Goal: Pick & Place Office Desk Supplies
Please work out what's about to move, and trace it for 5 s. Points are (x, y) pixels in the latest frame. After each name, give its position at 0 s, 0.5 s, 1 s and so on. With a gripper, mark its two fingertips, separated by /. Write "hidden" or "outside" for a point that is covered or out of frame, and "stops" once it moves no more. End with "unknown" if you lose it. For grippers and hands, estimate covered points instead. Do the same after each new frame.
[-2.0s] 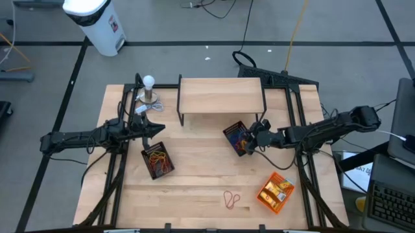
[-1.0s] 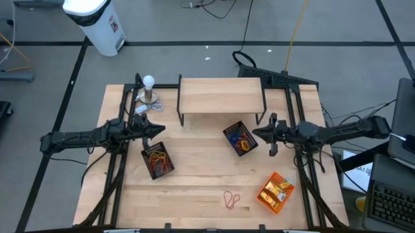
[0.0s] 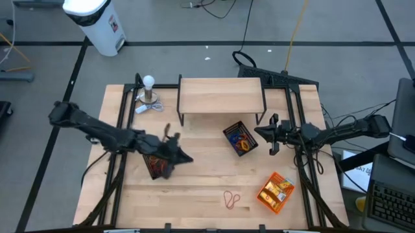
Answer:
red rubber band: (231, 200) (231, 200) (231, 200) (231, 200) (231, 200) (231, 199) (230, 195) (207, 193) (171, 173) (159, 166) (158, 165)
robot's left gripper: (193, 159)/(193, 160) (220, 187)/(219, 191) (229, 192)/(225, 202) (228, 192)/(224, 201) (230, 193)/(226, 200) (227, 196)/(226, 199) (224, 194)/(224, 194) (205, 192)/(205, 192) (171, 164)/(171, 164) (154, 156)/(154, 156) (155, 155)/(155, 156)

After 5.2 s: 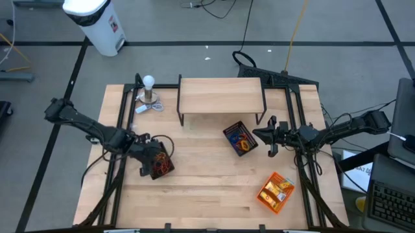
robot's left gripper: (157, 156)/(157, 161) (170, 139)/(169, 151) (162, 116)/(162, 116) (155, 113)/(155, 113) (151, 115)/(151, 115) (158, 120)/(158, 120) (162, 126)/(162, 126) stops
robot's right gripper: (253, 131)/(253, 131) (250, 131)/(250, 131) (254, 122)/(254, 122) (259, 120)/(259, 120) (262, 120)/(262, 120) stops

